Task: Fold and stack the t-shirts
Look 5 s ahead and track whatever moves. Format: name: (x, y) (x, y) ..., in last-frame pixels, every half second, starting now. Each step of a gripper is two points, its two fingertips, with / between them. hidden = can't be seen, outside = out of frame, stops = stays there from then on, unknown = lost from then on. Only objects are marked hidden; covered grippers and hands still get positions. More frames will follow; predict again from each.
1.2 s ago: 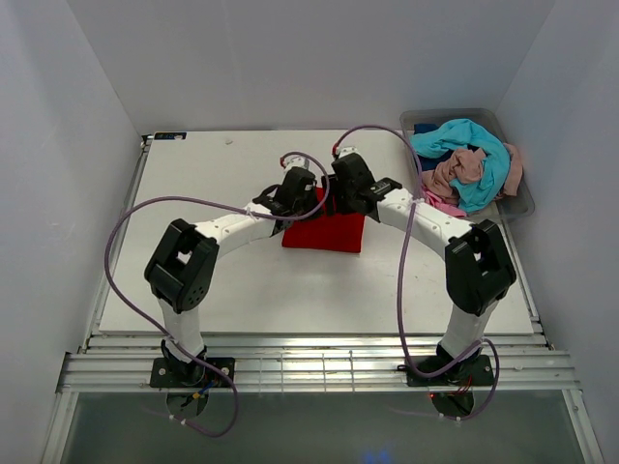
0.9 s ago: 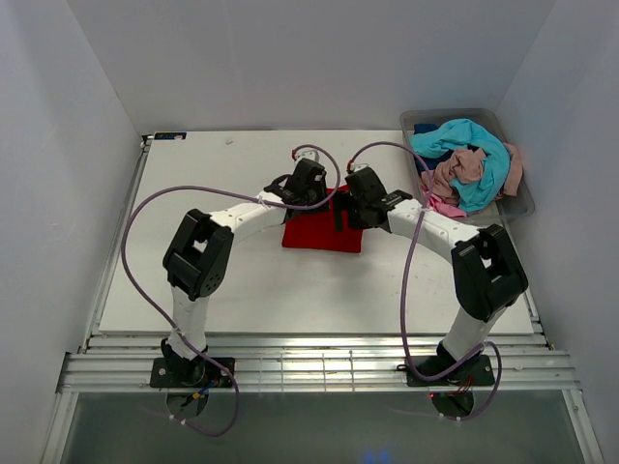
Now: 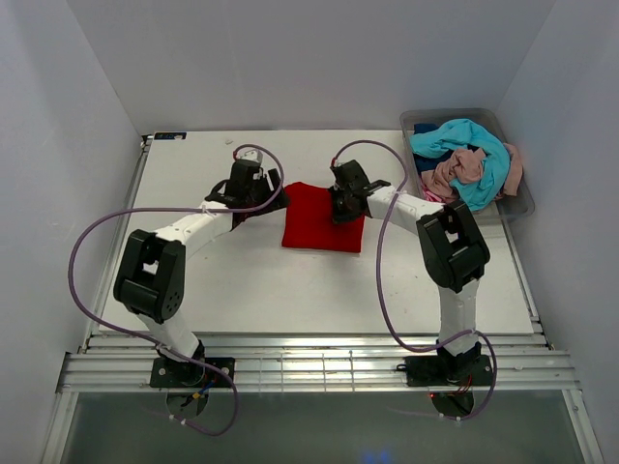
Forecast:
folded red t-shirt: (324, 218) (324, 218) (324, 218) (332, 221) (320, 217) (246, 197) (208, 199) (174, 196) (168, 195) stops
robot's left gripper: (268, 207)/(290, 201) (273, 225)/(293, 217) (284, 225)/(304, 217) (315, 223)/(331, 218) (315, 225)/(317, 224) (229, 190)/(232, 189) (188, 206)/(191, 206) (158, 203)/(161, 202) (128, 192)/(146, 185) (192, 175)/(192, 175) (189, 202)/(189, 202)
robot's right gripper: (335, 220)/(335, 220) (339, 222)/(339, 222) (340, 223)/(340, 223) (340, 225)/(340, 225) (337, 228)/(341, 228) (340, 214)/(345, 213) (345, 229)/(350, 228) (349, 241)/(355, 240) (350, 244)/(356, 242) (352, 248)/(357, 247) (356, 253)/(360, 252)

